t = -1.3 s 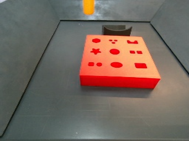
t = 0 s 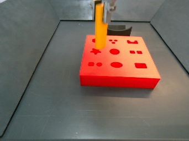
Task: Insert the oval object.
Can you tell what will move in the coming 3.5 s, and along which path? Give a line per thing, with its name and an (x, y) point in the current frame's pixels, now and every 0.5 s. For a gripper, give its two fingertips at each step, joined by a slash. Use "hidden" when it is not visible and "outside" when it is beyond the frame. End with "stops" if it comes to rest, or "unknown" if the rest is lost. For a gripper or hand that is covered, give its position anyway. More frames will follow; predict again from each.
orange oval peg: (101, 26) (106, 37) (111, 47) (118, 49) (118, 48) (121, 50) (118, 52) (118, 57)
gripper: (108, 22)/(95, 19) (110, 34)/(101, 30) (114, 45)/(109, 39) (120, 48)/(115, 41) (119, 48)/(117, 40) (124, 50)/(122, 43) (118, 52)/(117, 45) (118, 57)/(117, 49)

